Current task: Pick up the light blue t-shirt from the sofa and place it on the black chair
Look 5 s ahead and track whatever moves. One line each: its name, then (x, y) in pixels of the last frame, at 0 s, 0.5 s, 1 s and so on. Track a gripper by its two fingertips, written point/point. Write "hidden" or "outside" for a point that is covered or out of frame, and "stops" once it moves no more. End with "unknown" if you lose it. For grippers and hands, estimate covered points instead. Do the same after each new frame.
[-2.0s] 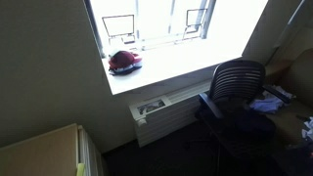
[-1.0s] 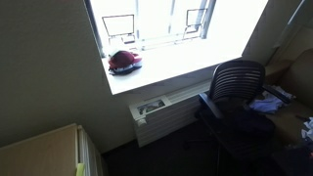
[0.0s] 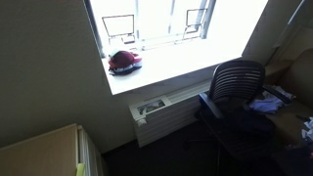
light blue t-shirt: (270, 101) (270, 101) (270, 101) (270, 101) (270, 101) (270, 101) (270, 101) (270, 101) (272, 103) (275, 103) (279, 100)
robot gripper: outside outside (300, 100)/(296, 93) (299, 100)/(295, 92) (299, 100)/(293, 91) (296, 100)/(291, 91) (290, 101)/(286, 94) (283, 101)/(280, 97) (280, 102)/(278, 100) (282, 103)/(281, 101) (287, 98)/(285, 96)

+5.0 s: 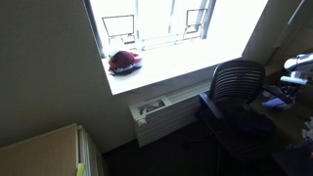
light blue t-shirt: (279, 100) (287, 89) (289, 68) (291, 60) (296, 72) (280, 77) (277, 59) (273, 72) (269, 86) (259, 96) (246, 98)
robot gripper: (287, 98)/(285, 96) (308, 73)/(306, 72) (311, 46)/(311, 44) outside outside (290, 53)/(288, 52) (299, 21)/(297, 20) (290, 41)/(289, 40) (282, 62)/(280, 60) (268, 75)/(267, 73) (256, 76)/(255, 74)

